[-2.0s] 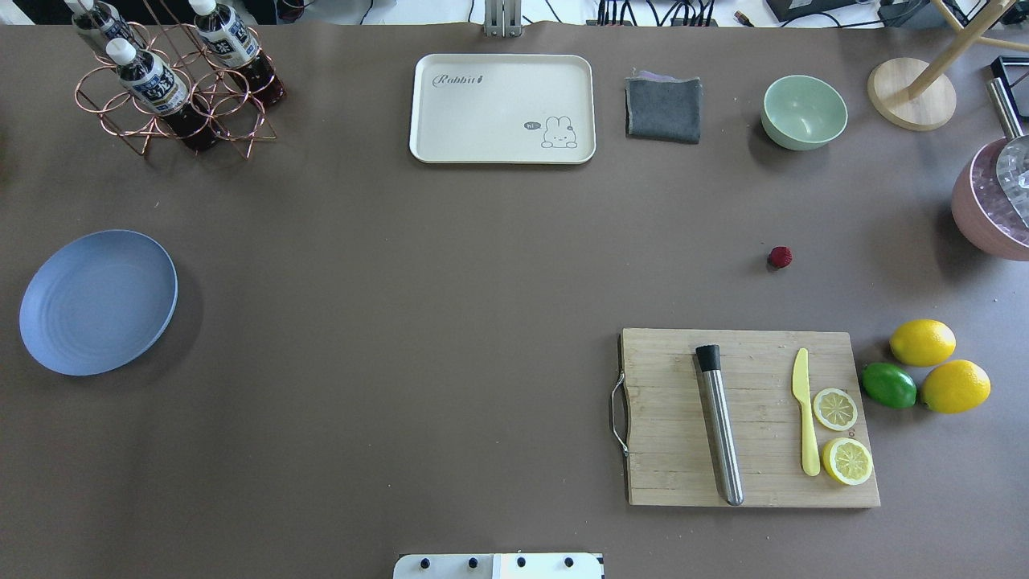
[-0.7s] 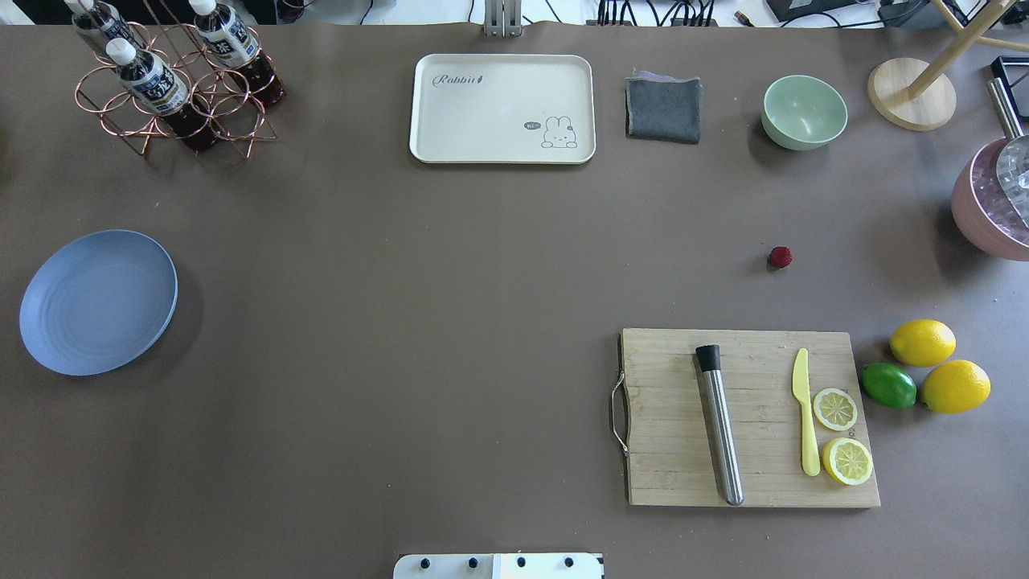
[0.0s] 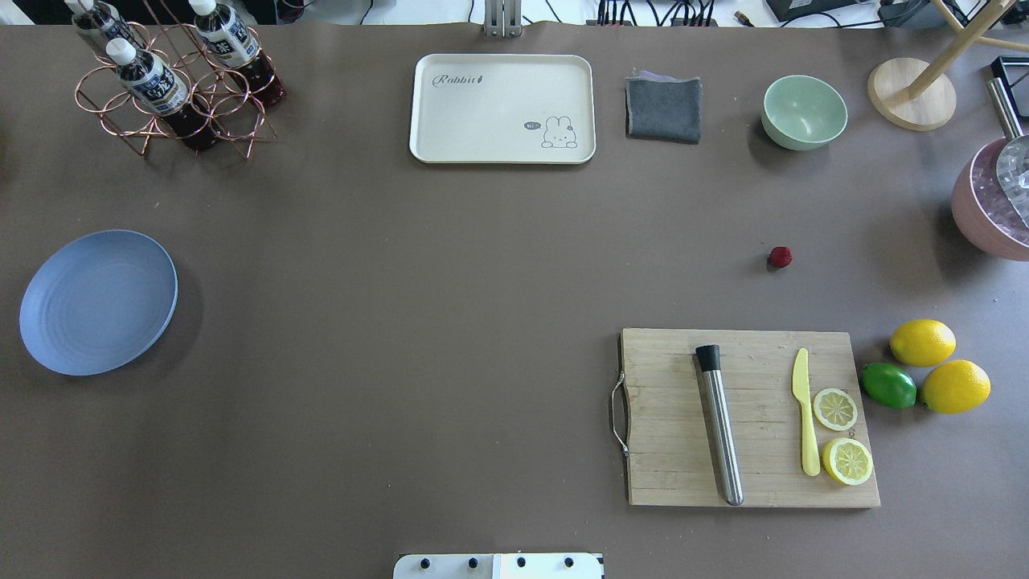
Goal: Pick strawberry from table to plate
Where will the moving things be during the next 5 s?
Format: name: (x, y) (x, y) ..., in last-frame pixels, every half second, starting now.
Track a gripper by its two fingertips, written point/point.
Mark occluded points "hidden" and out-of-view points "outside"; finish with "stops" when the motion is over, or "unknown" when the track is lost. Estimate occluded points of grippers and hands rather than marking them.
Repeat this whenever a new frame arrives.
blue plate: (98, 302) (98, 302) (98, 302) (98, 302) (98, 302) (98, 302) (98, 302) (98, 302) (127, 308) (233, 247) (333, 260)
robot's left gripper: outside outside outside outside outside/(4, 229) (9, 258)/(46, 278) (25, 288)/(55, 310) (46, 294)/(62, 306) (78, 277)/(80, 279) (175, 229)/(177, 229) (326, 243)/(328, 243)

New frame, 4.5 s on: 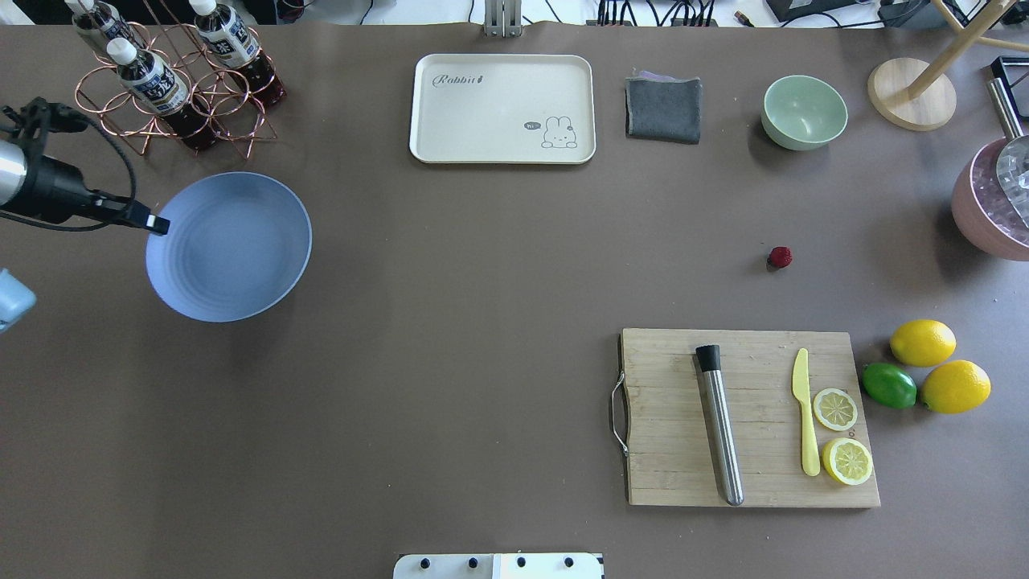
blue plate: (228, 246) (328, 259) (428, 273) (484, 282) (492, 285) stops
robot's left gripper: (169, 229)/(170, 230) (320, 242)/(322, 242) (404, 262)/(407, 262) (422, 268)/(424, 268) (405, 254)/(432, 255) (304, 196)/(352, 202) (80, 131)/(128, 152) outside outside outside outside
robot's right gripper: outside outside outside outside outside (1022, 206)/outside (904, 190)/(960, 183) (816, 191)/(873, 189) (762, 216)/(818, 218) (753, 238)/(806, 238) (751, 247)/(799, 248)

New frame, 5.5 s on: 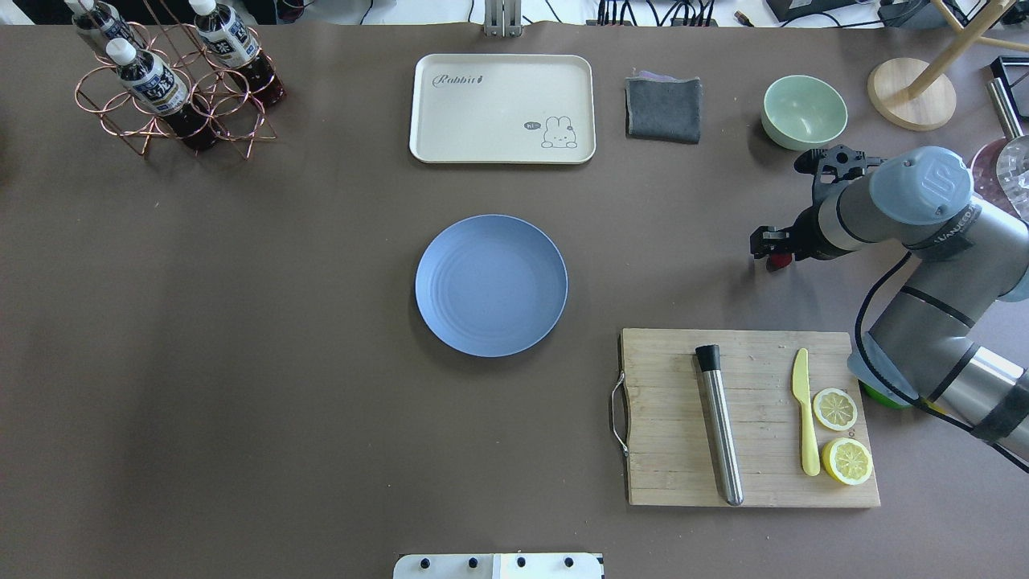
red strawberry: (780, 257) (775, 256) (731, 238) (633, 238) hidden hidden hidden hidden hidden (492, 288) (492, 288)
robot's right gripper: (754, 252)/(794, 253) (761, 255)/(780, 256) (716, 233)/(736, 236) (616, 232)/(636, 238) (531, 266)/(552, 274) (493, 272)/(512, 281) (486, 283)/(505, 291) (478, 277)/(511, 291) (483, 237)/(539, 261) (605, 183)/(665, 199) (805, 178)/(872, 175)

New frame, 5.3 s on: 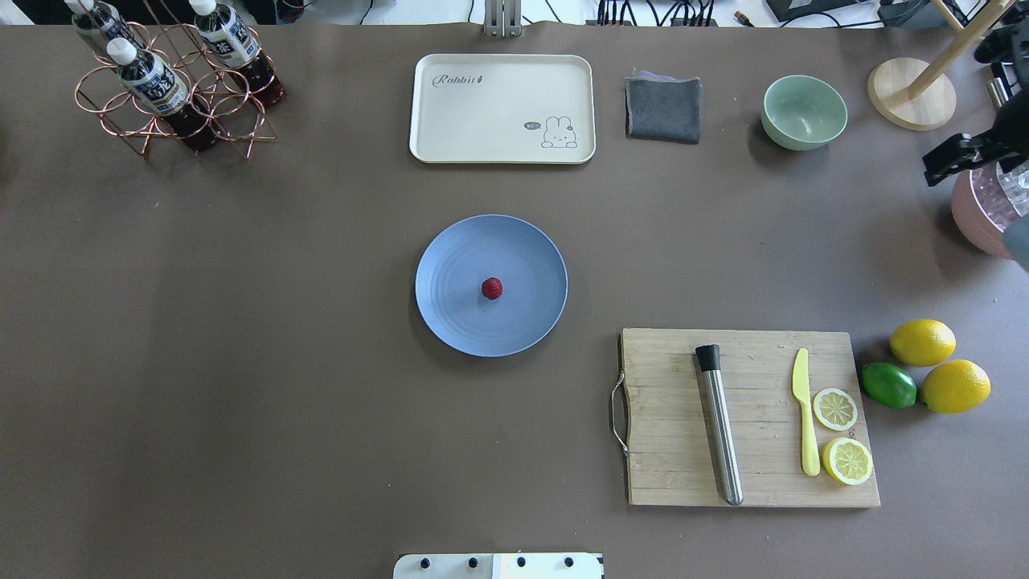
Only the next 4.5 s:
robot's right gripper: (935, 180)/(1003, 168) outside outside outside stops

